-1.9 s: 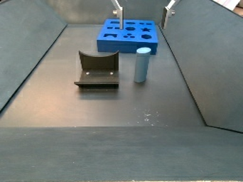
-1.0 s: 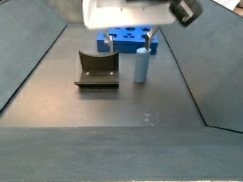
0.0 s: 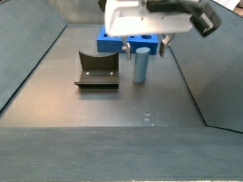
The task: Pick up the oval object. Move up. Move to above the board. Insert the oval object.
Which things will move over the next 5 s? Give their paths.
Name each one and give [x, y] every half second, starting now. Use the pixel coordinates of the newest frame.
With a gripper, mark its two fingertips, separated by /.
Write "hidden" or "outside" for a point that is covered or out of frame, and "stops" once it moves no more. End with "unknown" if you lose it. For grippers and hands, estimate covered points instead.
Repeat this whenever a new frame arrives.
light blue oval peg: [141, 65] [141, 64] [141, 63] [141, 62] [140, 61] [141, 52] [140, 34] [138, 16] [137, 3] hidden hidden
gripper: [131, 57]/[159, 55] [128, 63]/[154, 61] [135, 61]/[147, 60] [134, 61]/[146, 60] [134, 61]/[146, 59] [135, 50]/[147, 49] [133, 33]/[146, 32] [131, 6]/[145, 6] outside outside outside

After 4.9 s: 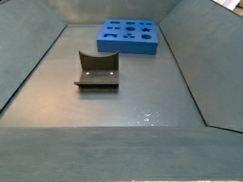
light blue oval peg: hidden hidden hidden hidden [139, 0] [136, 2] [134, 2] [131, 3] [130, 6] [131, 10] [132, 11]
gripper: outside outside outside outside outside outside outside outside [129, 3]/[130, 5] [130, 6]/[131, 9] [131, 7]/[132, 10]

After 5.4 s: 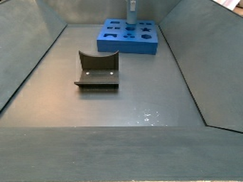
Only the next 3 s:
light blue oval peg: [132, 11] [132, 11] [132, 11] [131, 11] [131, 15] [131, 18] [130, 22]
gripper: [131, 7]/[132, 10] [131, 7]/[132, 10] [131, 7]/[132, 10] [131, 8]/[132, 11] [131, 8]/[132, 11] [127, 13]/[127, 16] [130, 20]/[130, 23]

